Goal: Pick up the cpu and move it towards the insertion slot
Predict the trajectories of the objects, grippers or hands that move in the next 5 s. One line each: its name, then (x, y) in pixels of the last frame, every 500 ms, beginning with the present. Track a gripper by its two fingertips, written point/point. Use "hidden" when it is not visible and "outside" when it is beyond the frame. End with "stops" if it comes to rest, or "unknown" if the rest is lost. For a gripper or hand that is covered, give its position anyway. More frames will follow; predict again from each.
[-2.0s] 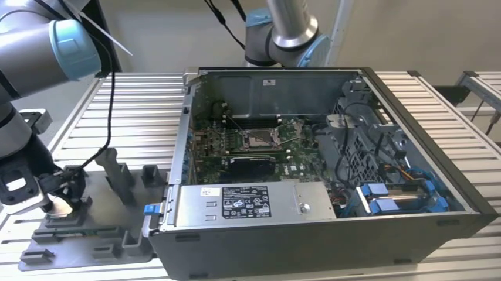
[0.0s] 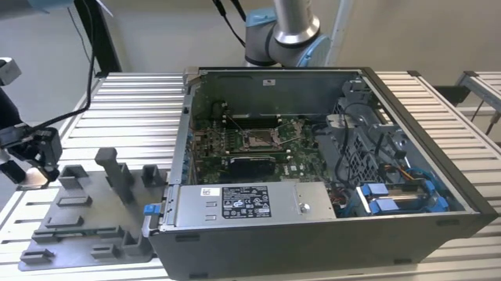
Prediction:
square CPU chip: (34, 179) (25, 169) (16, 159) (10, 152) (4, 144) (0, 134) hidden hidden hidden hidden hidden
black two-finger gripper: (20, 180)/(52, 177) (11, 170)/(44, 167) (2, 160)/(36, 158) (0, 152)/(31, 151) (0, 144)/(24, 142) (0, 134)/(16, 133) (0, 126)/(9, 124) (0, 118)/(4, 117) (0, 115)/(4, 114) (0, 112)/(3, 111) (0, 109)/(3, 108)

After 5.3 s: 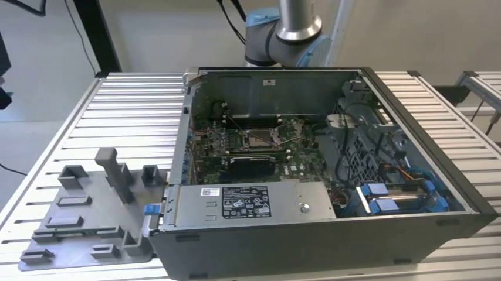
square CPU chip: hidden hidden hidden hidden hidden (0, 107) (0, 106) (2, 105) (11, 105) (20, 105) (29, 105)
black two-finger gripper: (0, 108)/(3, 106) (0, 107)/(6, 106) (0, 107)/(9, 105) (0, 107)/(11, 105) (0, 107)/(13, 105) (0, 107)/(15, 105) (0, 107)/(17, 105) (1, 107)/(21, 105) (4, 106)/(32, 105) (8, 106)/(43, 104) (12, 105)/(53, 104)

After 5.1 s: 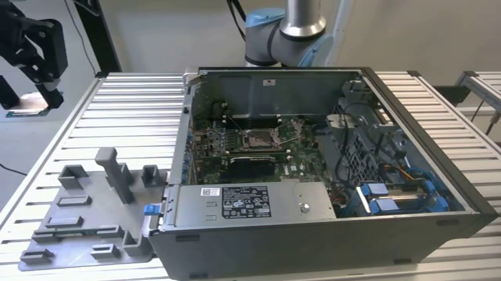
square CPU chip: (31, 105) (42, 105) (54, 104) (66, 104) (80, 104) (92, 103) (108, 103) (121, 102) (138, 102) (150, 102) (162, 101)
black two-finger gripper: (13, 105)/(56, 104) (24, 105)/(67, 104) (36, 105)/(78, 104) (48, 105)/(90, 104) (62, 105)/(103, 103) (74, 104)/(114, 103) (90, 104)/(130, 102) (103, 103)/(143, 102) (119, 103)/(159, 102) (130, 103)/(170, 102) (143, 103)/(182, 101)

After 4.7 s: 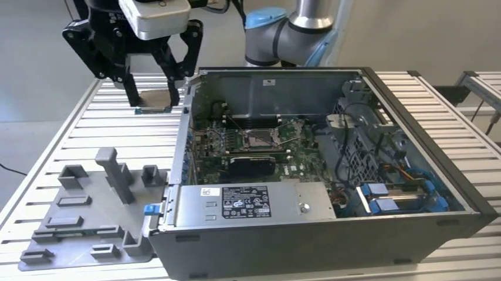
square CPU chip: (154, 101) (168, 101) (181, 101) (193, 100) (206, 100) (217, 99) (228, 99) (237, 99) (245, 99) (254, 99) (261, 98)
black two-finger gripper: (135, 103)/(175, 101) (149, 103)/(188, 101) (162, 102)/(201, 101) (175, 102)/(213, 101) (187, 102)/(225, 101) (198, 102)/(237, 101) (209, 101)/(247, 101) (218, 101)/(257, 101) (227, 101)/(265, 101) (235, 101)/(273, 100) (243, 101)/(280, 100)

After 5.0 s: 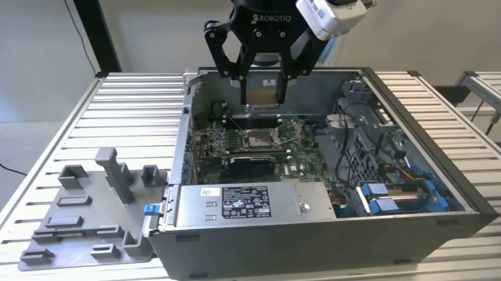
square CPU chip: (261, 98) (272, 98) (281, 98) (287, 98) (287, 98) (287, 96) (285, 93) (284, 90) (283, 87) stops
black two-finger gripper: (243, 101)/(280, 100) (254, 101)/(291, 100) (263, 101)/(299, 100) (269, 101)/(305, 100) (269, 100)/(305, 99) (269, 99)/(305, 98) (268, 96)/(303, 95) (267, 92)/(301, 92) (266, 89)/(300, 88) (265, 90)/(298, 89) (264, 91)/(296, 90)

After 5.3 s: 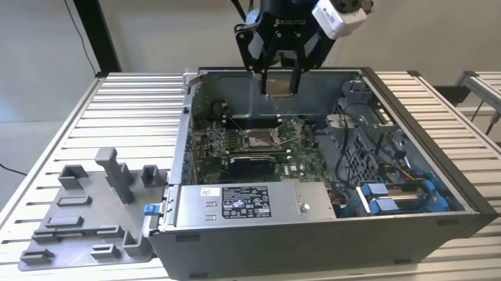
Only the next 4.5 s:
black two-finger gripper: (264, 91)/(294, 91) (263, 94)/(293, 93) (262, 95)/(292, 94) (261, 97)/(290, 96) (261, 98)/(289, 97) (260, 98)/(288, 97) (259, 97)/(286, 96) (258, 96)/(285, 95) stops

